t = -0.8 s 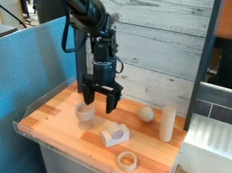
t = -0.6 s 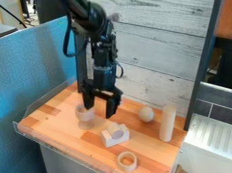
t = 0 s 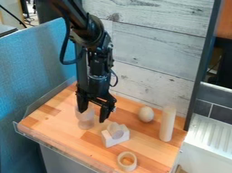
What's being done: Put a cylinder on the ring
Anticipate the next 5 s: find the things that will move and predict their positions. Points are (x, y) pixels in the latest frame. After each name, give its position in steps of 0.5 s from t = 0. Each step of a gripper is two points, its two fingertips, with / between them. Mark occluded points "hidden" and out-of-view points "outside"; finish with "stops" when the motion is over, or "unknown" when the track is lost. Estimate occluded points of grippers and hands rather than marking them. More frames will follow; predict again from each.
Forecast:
wooden egg cup: (85, 116) (86, 116) (87, 116) (89, 117) (91, 117) (92, 120) (99, 119) (106, 132) (111, 144) (117, 147) (124, 147)
black robot gripper: (82, 113)/(101, 122) (85, 111)/(103, 121) (87, 113)/(101, 121) (90, 114)/(100, 120) (93, 115)/(98, 120) (94, 119)/(99, 125) (101, 115)/(107, 122) (109, 129)/(113, 135) (113, 142)/(118, 149) (120, 145)/(124, 152) (127, 144)/(131, 152)

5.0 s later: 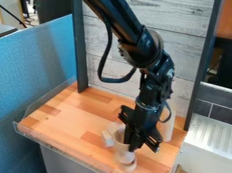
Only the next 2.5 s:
wooden egg cup: (124, 147) (127, 147) (127, 149) (127, 151) stops
black robot gripper: (127, 144)/(131, 152) (129, 144)/(134, 152) (130, 147)/(135, 154) (129, 149)/(134, 156) stops

